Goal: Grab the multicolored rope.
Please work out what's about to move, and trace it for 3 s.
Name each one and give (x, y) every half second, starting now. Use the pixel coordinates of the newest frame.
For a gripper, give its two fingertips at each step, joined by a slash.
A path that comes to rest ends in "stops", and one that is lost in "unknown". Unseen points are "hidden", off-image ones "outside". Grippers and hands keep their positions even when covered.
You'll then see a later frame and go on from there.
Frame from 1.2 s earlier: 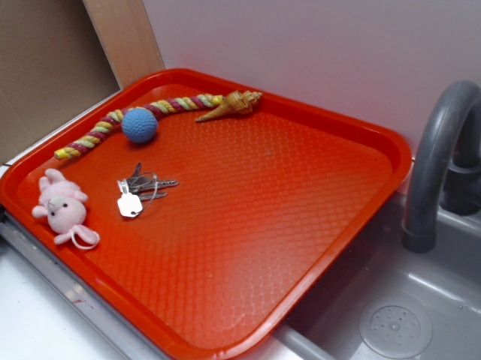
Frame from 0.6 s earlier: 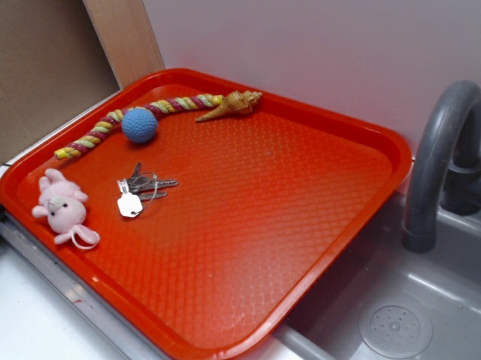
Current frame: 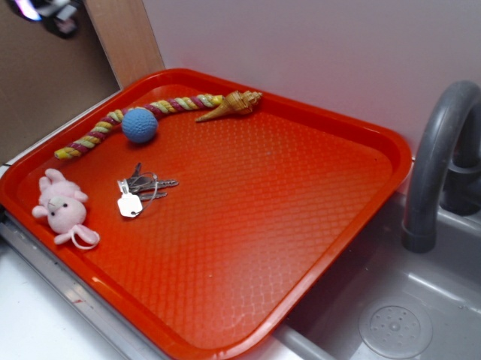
multicolored rope: (134, 120) (134, 121) (135, 122) (134, 122) (128, 114) (117, 98) (107, 94)
blue ball: (139, 125) (142, 126) (146, 124) (148, 122) (142, 129) (134, 138) (123, 133)
robot's right gripper: (34, 13)/(63, 28) (116, 73)/(143, 86) (140, 104)/(169, 116) (145, 111)/(164, 118) (137, 107)/(152, 115) (117, 74)/(131, 84) (79, 49)/(92, 56)

